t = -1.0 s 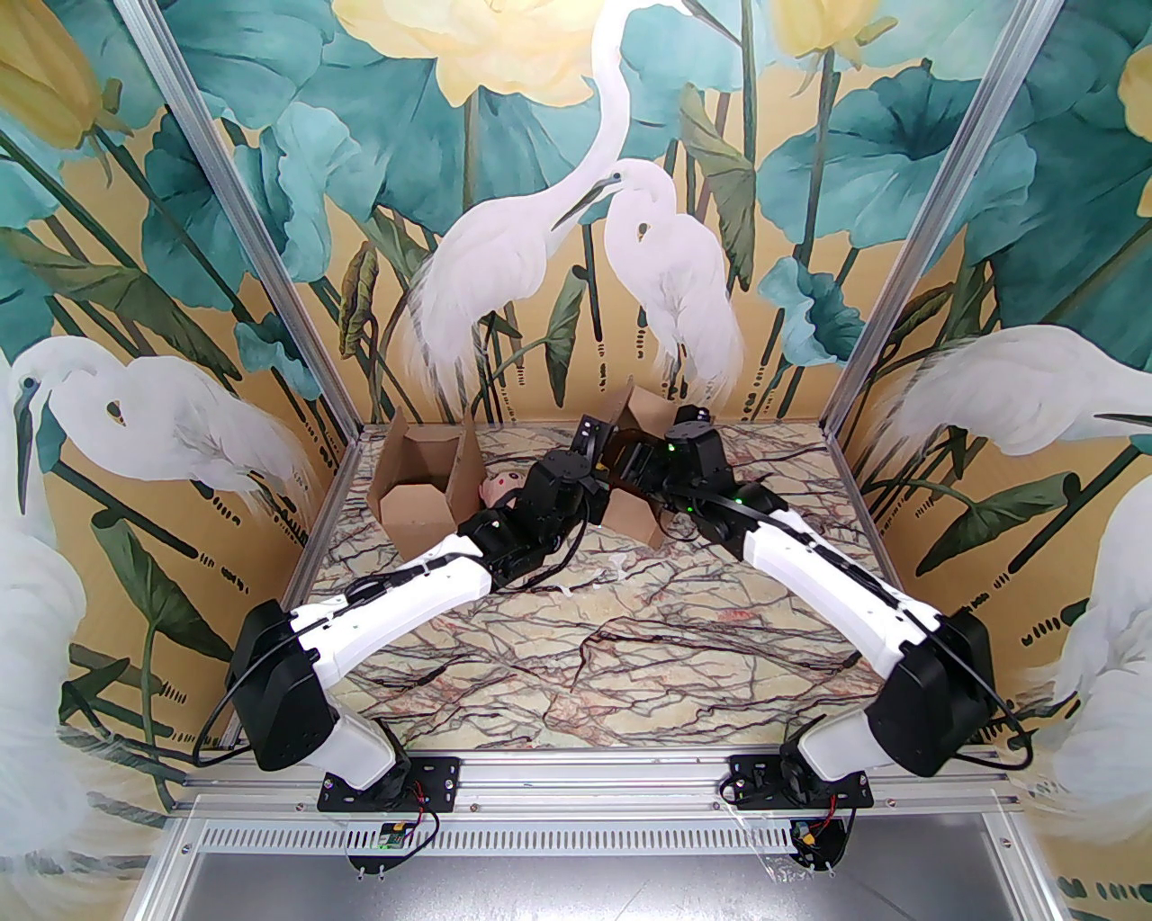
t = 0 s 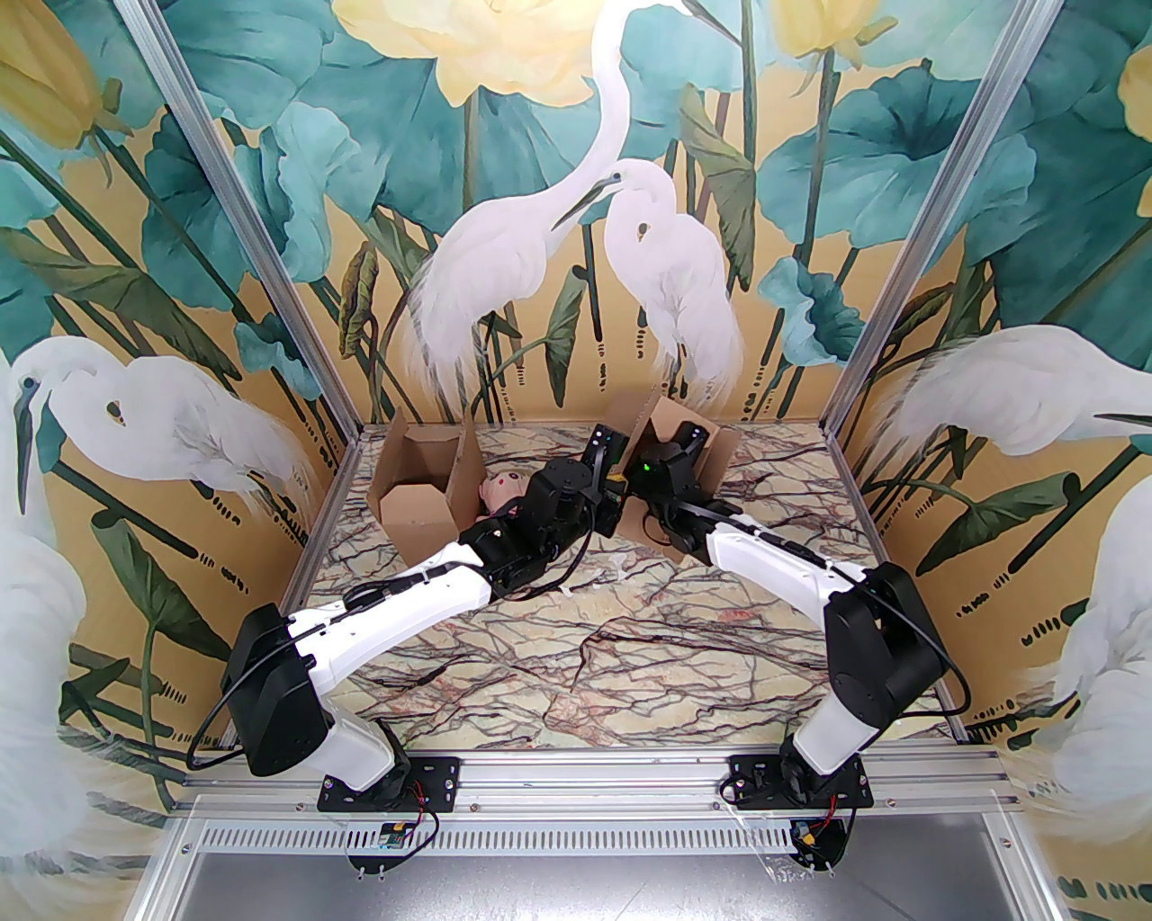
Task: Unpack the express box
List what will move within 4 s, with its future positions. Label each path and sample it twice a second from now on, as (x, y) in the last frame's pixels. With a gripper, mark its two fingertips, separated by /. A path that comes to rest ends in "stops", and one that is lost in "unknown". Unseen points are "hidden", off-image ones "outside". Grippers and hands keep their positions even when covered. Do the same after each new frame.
open cardboard box: (670, 475) (647, 475) (632, 481) (619, 490) (607, 491) stops
brown plush toy: hidden (634, 470) (637, 452) (641, 430) (694, 432) (704, 499) (685, 539) stops
left gripper: (621, 493)/(630, 498) (602, 483)/(611, 488) (592, 484)/(601, 488) (584, 488)/(595, 490) (574, 486)/(585, 488) (572, 481)/(584, 482) (530, 501)/(550, 501) (455, 539)/(489, 537) (410, 561)/(452, 558)
right gripper: (635, 475)/(653, 468) (629, 481)/(649, 474) (640, 463)/(660, 454) (655, 439)/(674, 428) (706, 437)/(725, 424) (709, 495)/(722, 477) (707, 538)/(724, 522) (733, 549)/(763, 543) (749, 556)/(787, 556)

